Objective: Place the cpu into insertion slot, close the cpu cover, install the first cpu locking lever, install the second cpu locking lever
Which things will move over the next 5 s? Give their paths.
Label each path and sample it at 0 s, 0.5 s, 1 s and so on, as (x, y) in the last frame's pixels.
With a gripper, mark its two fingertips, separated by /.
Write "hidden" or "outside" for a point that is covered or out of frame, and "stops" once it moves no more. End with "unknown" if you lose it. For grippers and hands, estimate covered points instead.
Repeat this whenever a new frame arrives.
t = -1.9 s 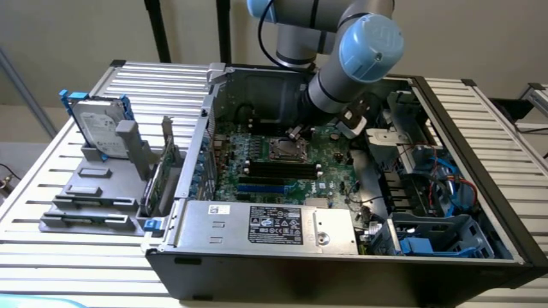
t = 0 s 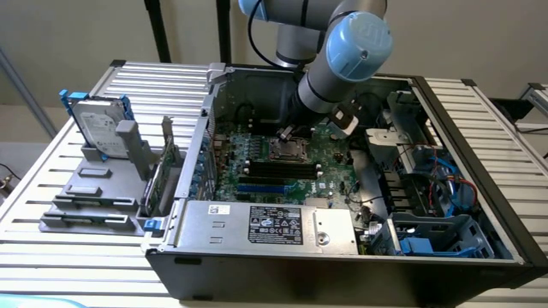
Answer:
gripper: (286, 136)/(286, 136) (286, 136)/(286, 136) (286, 137)/(286, 136) (285, 137)/(286, 136) (286, 138)/(286, 138) (287, 140)/(287, 140) (287, 146)/(287, 145) (283, 147)/(283, 147) (278, 148)/(278, 148) (273, 148)/(273, 148) (273, 148)/(273, 148)

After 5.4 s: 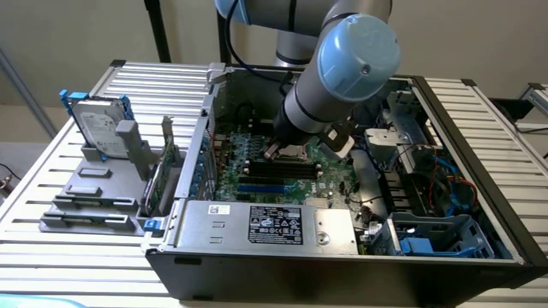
gripper: (273, 150)/(273, 149) (270, 151)/(271, 151) (269, 152)/(269, 152) (268, 153)/(268, 153) (268, 154)/(268, 153) (267, 155)/(268, 155) stops

